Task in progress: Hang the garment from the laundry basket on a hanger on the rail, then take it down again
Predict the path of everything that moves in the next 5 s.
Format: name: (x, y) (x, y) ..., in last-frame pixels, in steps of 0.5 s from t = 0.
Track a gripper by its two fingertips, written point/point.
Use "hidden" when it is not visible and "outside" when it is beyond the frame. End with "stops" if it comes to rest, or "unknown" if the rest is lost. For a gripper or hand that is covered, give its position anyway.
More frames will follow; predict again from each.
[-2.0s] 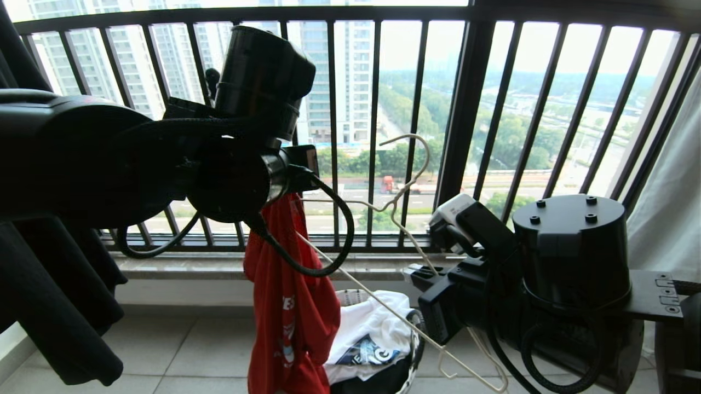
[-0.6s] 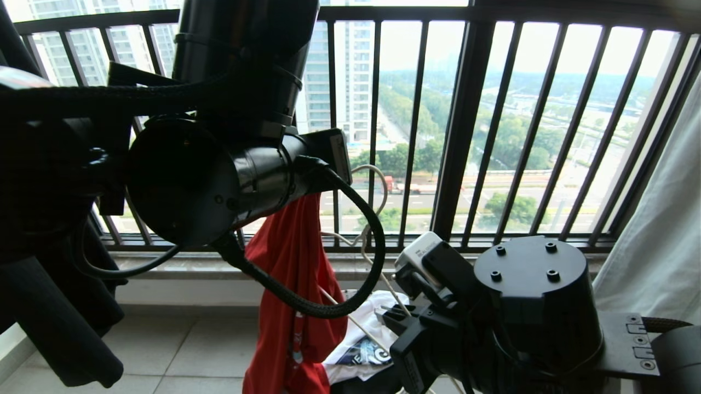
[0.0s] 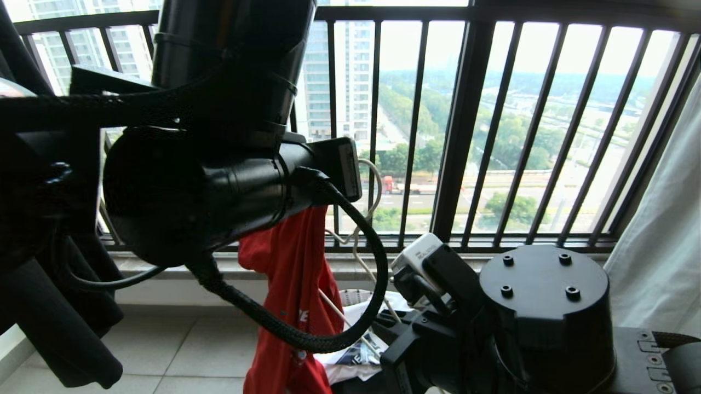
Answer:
white wire hanger: (352, 291) (340, 310) (348, 303) (357, 295) (372, 286) (393, 275) (407, 274) (404, 272) (400, 270) (398, 266) (395, 262)
robot's left gripper: (333, 168)/(337, 168) (324, 151)/(329, 150) (292, 150)/(296, 149) (254, 160)/(258, 160) (238, 153)/(242, 153) (240, 173)/(243, 173) (257, 177)/(260, 177) (269, 187)/(272, 187) (278, 193)/(280, 193) (285, 196)/(288, 196) (291, 192)/(294, 193)
robot's right gripper: (368, 318)/(371, 316) (360, 335)/(363, 332) (363, 330)/(365, 328) (385, 311)/(387, 309) (402, 300)/(404, 298) (421, 279)/(423, 278) (430, 280)/(432, 279) (420, 297)/(423, 295) (420, 296)/(423, 294) (422, 290)/(424, 288) (417, 284)/(419, 282)

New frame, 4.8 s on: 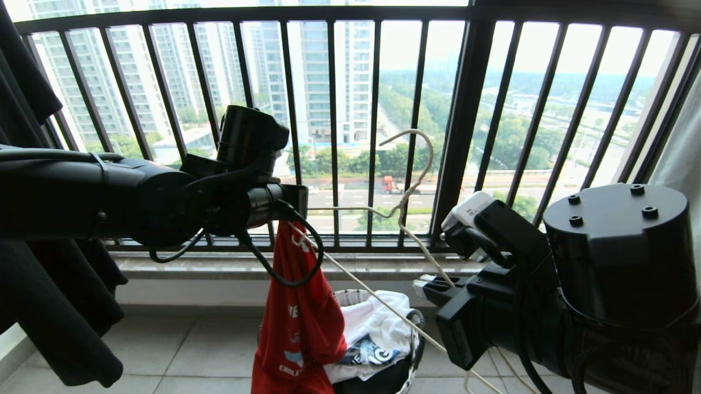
white wire hanger: (396, 263) (393, 261) (379, 259) (377, 266) (383, 268) (386, 284) (389, 305) (398, 305) (411, 274) (412, 259) (404, 252)
robot's left gripper: (289, 196)/(291, 196) (294, 185)/(297, 185) (298, 180)/(300, 180) (281, 175)/(284, 175) (274, 182)/(276, 182) (277, 189)/(279, 189) (279, 194)/(282, 194) (279, 193)/(282, 193) (278, 191)/(281, 191) (283, 190)/(285, 190) (288, 188)/(291, 188)
robot's right gripper: (421, 287)/(423, 285) (415, 278)/(418, 276) (403, 270)/(406, 269) (404, 276)/(407, 275) (408, 276)/(411, 274) (414, 292)/(417, 290) (418, 319)/(420, 317) (425, 317)/(427, 314) (437, 287)/(439, 285) (432, 279)/(434, 277) (426, 269)/(428, 267)

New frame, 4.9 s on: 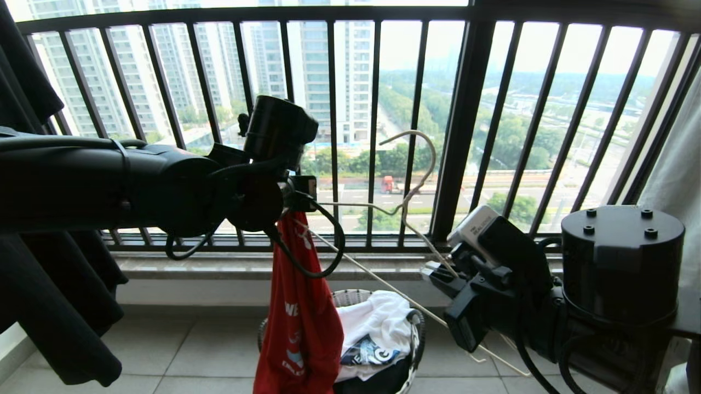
red T-shirt: (299, 309) (296, 306) (294, 303) (298, 299) (304, 302) (313, 309) (323, 319) (328, 325) (330, 325) (330, 320) (328, 314)
white wire hanger: (405, 253) (397, 245) (389, 237) (379, 235) (368, 240) (357, 252) (350, 260) (348, 263) (348, 264) (349, 259) (350, 256)
robot's left gripper: (287, 188)/(290, 188) (291, 186)/(294, 186) (293, 176)/(297, 176) (314, 167)/(318, 167) (347, 176)/(351, 175) (359, 186)/(363, 185) (375, 195)/(379, 194) (374, 199)/(378, 198) (354, 202)/(400, 190) (329, 208)/(408, 199) (284, 182)/(323, 181)
robot's right gripper: (427, 273)/(429, 270) (424, 268)/(426, 266) (425, 247)/(427, 245) (419, 243)/(421, 242) (406, 249)/(408, 248) (391, 263)/(393, 261) (377, 277)/(380, 275) (376, 278)/(379, 276) (377, 278)/(379, 276) (379, 273)/(381, 272) (382, 268)/(385, 266)

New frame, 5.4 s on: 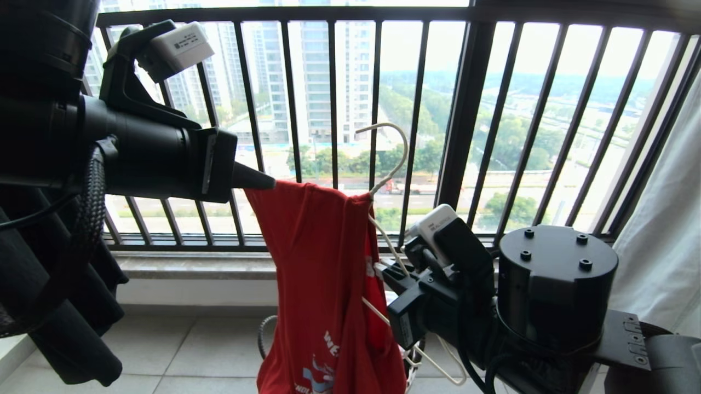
red T-shirt: (326, 309) (312, 324) (285, 333) (271, 350) (272, 355) (256, 356) (257, 354) (250, 352) (249, 353) (243, 351) (237, 334)
white wire hanger: (350, 253) (340, 275) (321, 261) (306, 252) (307, 257) (296, 255) (295, 251) (283, 249) (281, 247) (271, 241) (258, 222)
robot's left gripper: (275, 181)/(277, 181) (259, 206)/(260, 208) (236, 219)/(237, 222) (228, 239)/(229, 243) (256, 243)/(260, 287) (286, 233)/(296, 300) (303, 245)/(314, 317) (309, 274)/(310, 280) (308, 275)/(309, 282) (305, 271)/(307, 277) (298, 247)/(300, 253)
robot's right gripper: (381, 268)/(384, 266) (371, 300)/(374, 298) (364, 305)/(365, 302) (372, 295)/(373, 292) (379, 303)/(379, 299) (384, 303)/(384, 299) (384, 301)/(385, 297) (385, 298)/(385, 295) (384, 300)/(385, 287) (389, 303)/(396, 249) (421, 276)/(440, 220)

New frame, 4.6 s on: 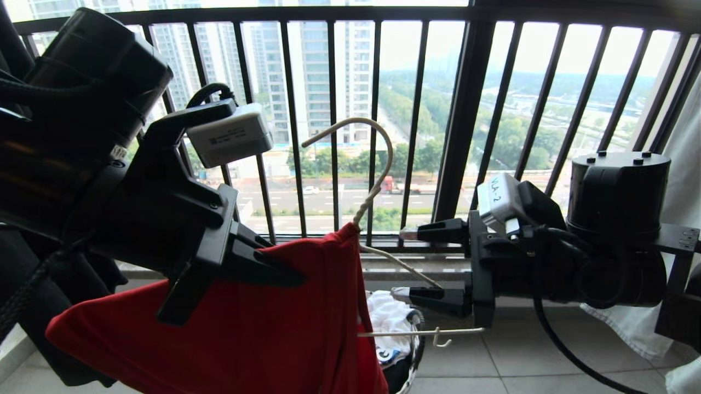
red T-shirt: (242, 350) (235, 330) (244, 309) (238, 290) (237, 288) (242, 293) stops
white wire hanger: (268, 240) (255, 218) (258, 202) (260, 177) (262, 173) (267, 180) (269, 184) (269, 183) stops
robot's left gripper: (305, 269)/(306, 276) (296, 245)/(298, 251) (297, 214)/(300, 218) (277, 187)/(280, 190) (283, 194)/(286, 197) (287, 197)/(290, 200) (293, 201)/(296, 204) (289, 199)/(292, 202) stops
robot's right gripper: (393, 295)/(402, 239) (438, 264)/(457, 217) (542, 279)/(542, 278) (427, 324)/(427, 323) (385, 320)/(407, 307) (358, 335)/(405, 308) (351, 359)/(409, 316) (347, 322)/(413, 291) (352, 300)/(419, 276) (354, 291)/(423, 268) (356, 297)/(424, 273)

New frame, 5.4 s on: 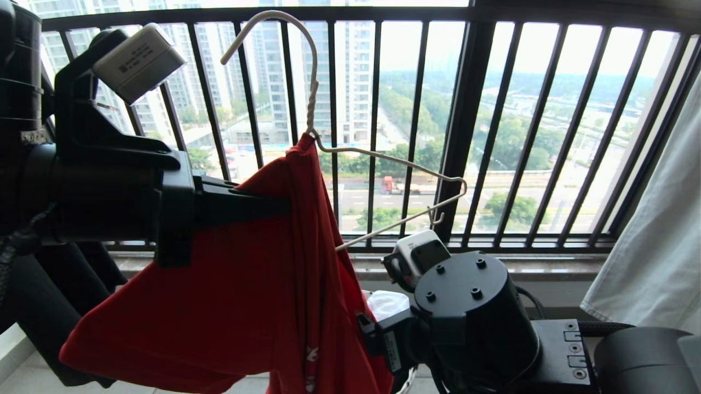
red T-shirt: (243, 291) (241, 287) (240, 285) (239, 286) (237, 288) (239, 288) (246, 289) (261, 292) (276, 296) (290, 296) (304, 297)
white wire hanger: (266, 177) (264, 171) (263, 168) (262, 168) (262, 169) (262, 170) (258, 171) (259, 175) (261, 181) (274, 185) (288, 190)
robot's left gripper: (287, 197)/(290, 200) (284, 193)/(287, 196) (280, 190)/(284, 193) (281, 190)/(284, 194) (281, 192)/(284, 195) (281, 192)/(284, 195) (280, 192)/(283, 195) (279, 194)/(282, 197) (283, 199)/(287, 202) (294, 201)/(298, 204) (300, 221)/(303, 224)
robot's right gripper: (360, 315)/(425, 286) (379, 315)/(440, 285) (390, 309)/(451, 280) (388, 292)/(451, 267) (379, 302)/(439, 277) (389, 304)/(440, 281) (419, 286)/(425, 284) (440, 252)/(441, 252) (459, 228)/(460, 228) (476, 222)/(477, 222) (494, 213)/(495, 213)

